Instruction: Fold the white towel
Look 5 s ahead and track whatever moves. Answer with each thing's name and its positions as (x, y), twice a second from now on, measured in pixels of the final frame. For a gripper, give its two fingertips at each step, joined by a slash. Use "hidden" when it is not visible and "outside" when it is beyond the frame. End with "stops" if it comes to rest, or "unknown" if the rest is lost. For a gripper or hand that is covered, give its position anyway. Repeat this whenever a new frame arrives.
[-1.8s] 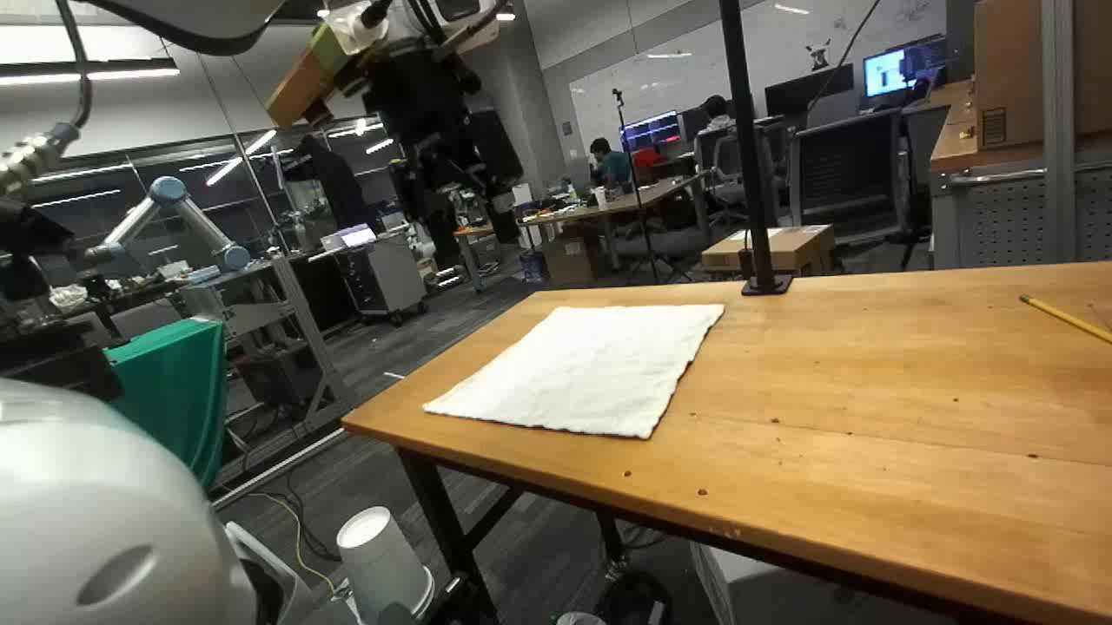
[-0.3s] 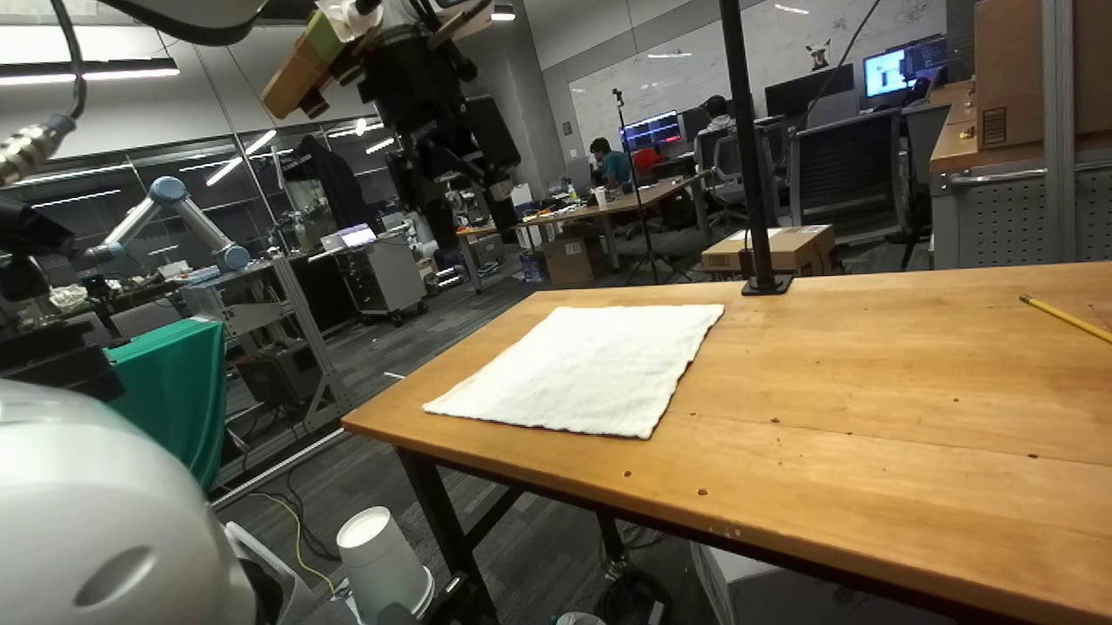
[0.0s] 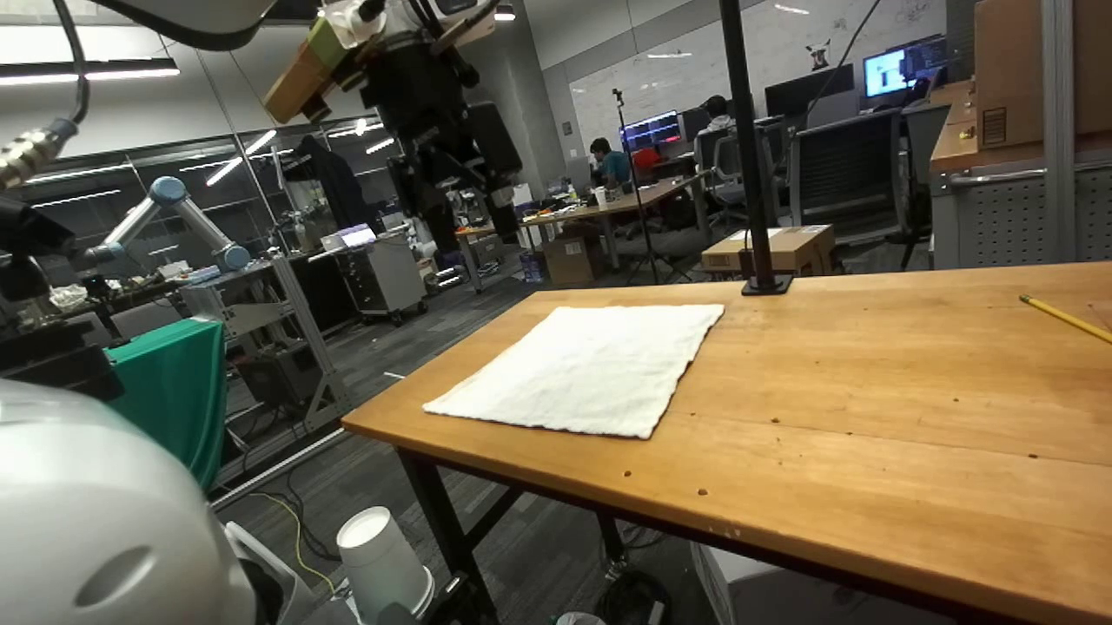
white towel: (586, 368) (586, 368) (586, 368) (586, 368) (586, 368) (586, 368) (586, 368) (583, 365) (577, 361) (567, 356) (557, 350)
gripper: (512, 232)/(457, 251) (549, 240)/(491, 256) (573, 286)/(514, 298) (586, 372)/(525, 380) (602, 418)/(540, 429) (626, 421)/(566, 435) (628, 435)/(569, 436) (600, 442)/(565, 438) (552, 434)/(549, 434) (531, 399)/(527, 399) (502, 338)/(499, 339)

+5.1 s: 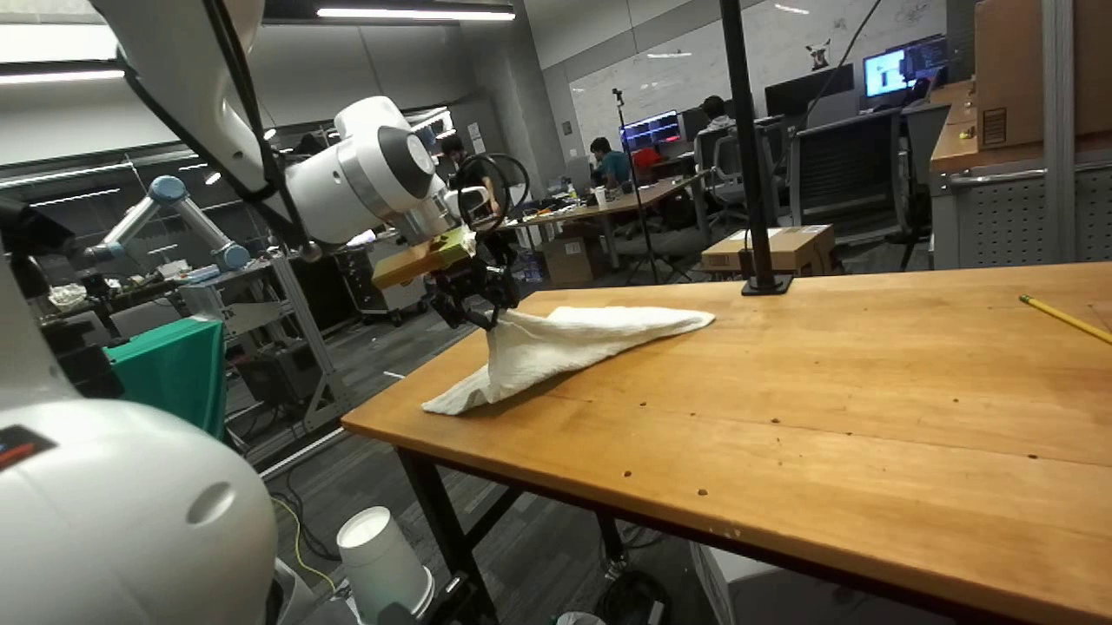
gripper: (498, 332)/(495, 333) (510, 314)/(507, 316) (540, 287)/(537, 289) (539, 279)/(537, 280) (534, 284)/(532, 285) (542, 286)/(539, 288) (546, 283)/(533, 290) (558, 275)/(525, 293) (595, 278)/(556, 296) (633, 283)/(591, 295) (651, 305)/(608, 316)

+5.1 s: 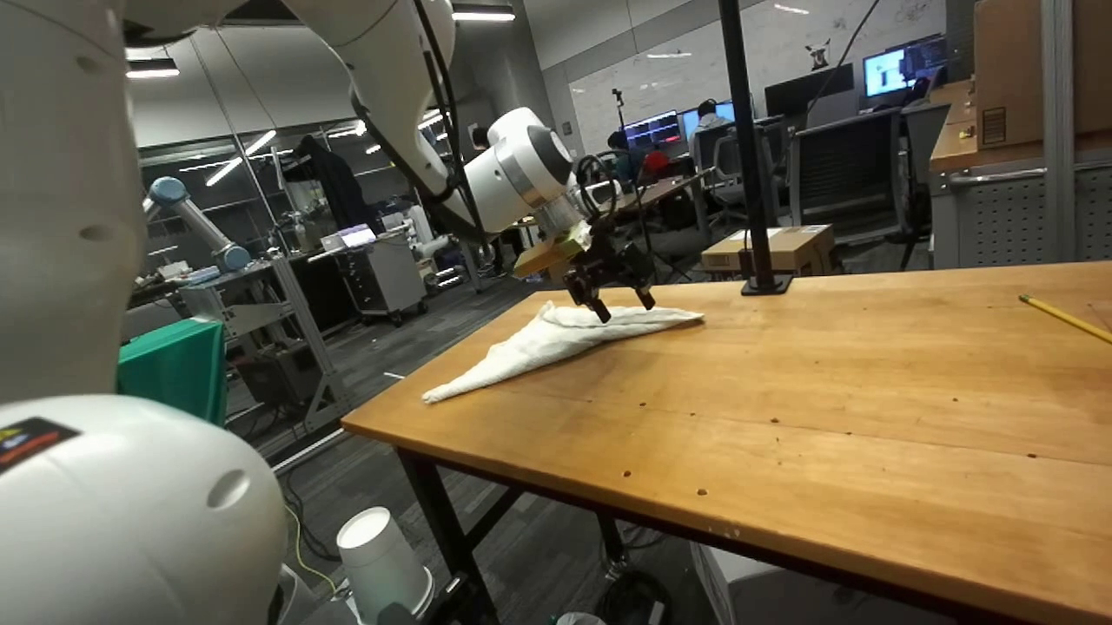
gripper: (650, 306)/(609, 319) (622, 308)/(584, 320) (615, 313)/(580, 322) (619, 298)/(584, 309) (632, 288)/(594, 302) (653, 300)/(613, 314) (673, 294)/(631, 309) (673, 307)/(631, 320) (673, 327)/(635, 337) (659, 335)/(647, 338) (603, 323)/(602, 323)

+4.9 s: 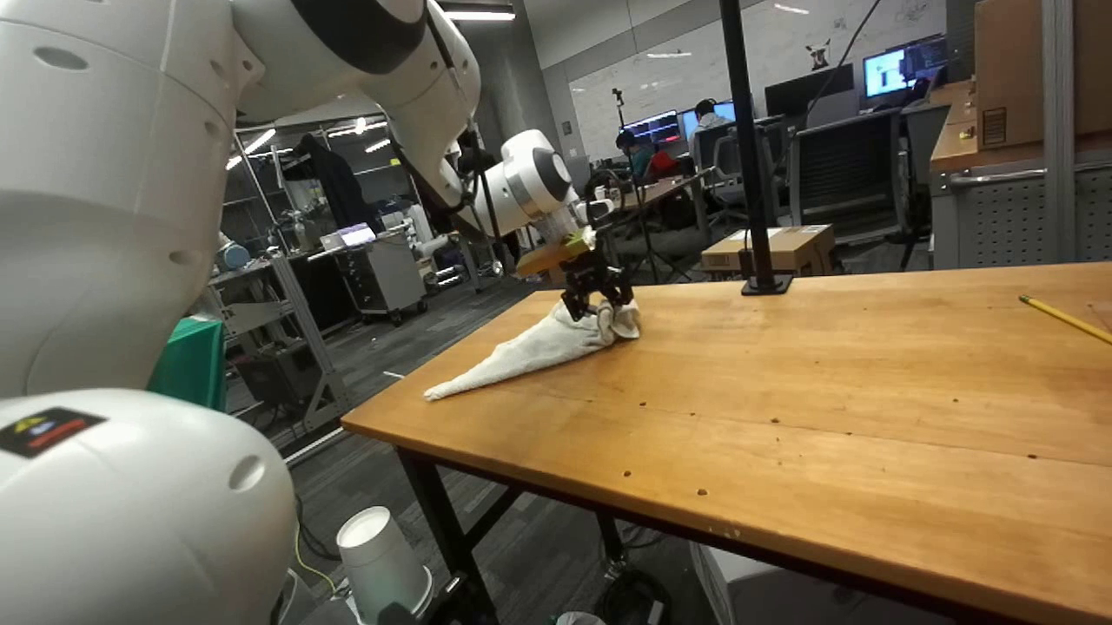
white towel: (549, 342) (521, 349) (510, 354) (504, 358) stops
gripper: (614, 326)/(614, 326) (535, 315)/(535, 315) (498, 322)/(497, 322) (491, 322)/(491, 322) (475, 328)/(473, 330) (450, 323)/(431, 334) (456, 306)/(426, 317) (455, 281)/(423, 289) (430, 316)/(404, 314) stops

